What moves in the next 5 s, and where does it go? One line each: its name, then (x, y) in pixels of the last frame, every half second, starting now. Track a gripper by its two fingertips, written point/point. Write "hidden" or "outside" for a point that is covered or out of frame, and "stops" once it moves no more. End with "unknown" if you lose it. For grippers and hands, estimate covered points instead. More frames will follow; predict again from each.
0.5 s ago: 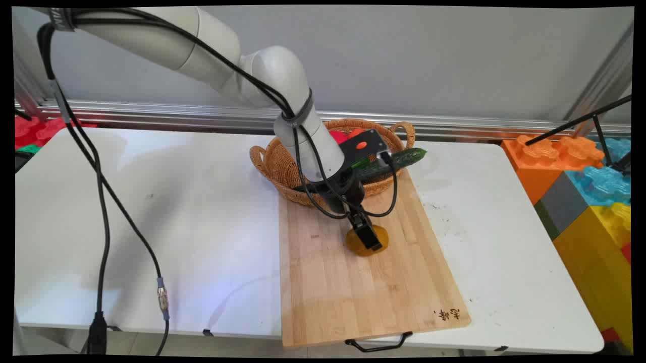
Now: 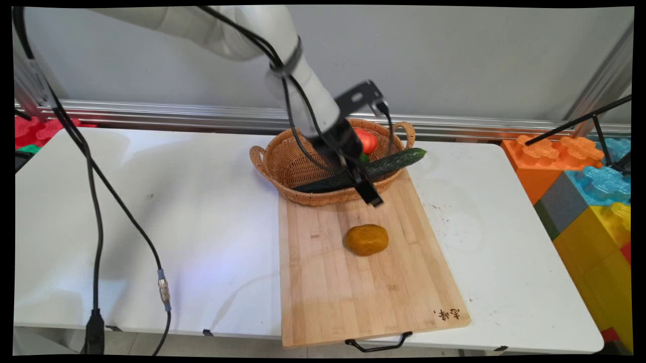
long green cucumber: (364, 172) (364, 172) (364, 172) (364, 173) (364, 173) (368, 172) (390, 156) (429, 121) (447, 143) (429, 190) (400, 246)
black robot gripper: (378, 206)/(365, 188) (362, 196)/(352, 179) (347, 186)/(338, 170) (340, 182)/(333, 169) (337, 184)/(332, 173) (341, 184)/(337, 175) (362, 172)/(356, 162) (395, 145)/(389, 134) (406, 168)/(399, 156) (387, 212)/(381, 199) (361, 263)/(356, 249)

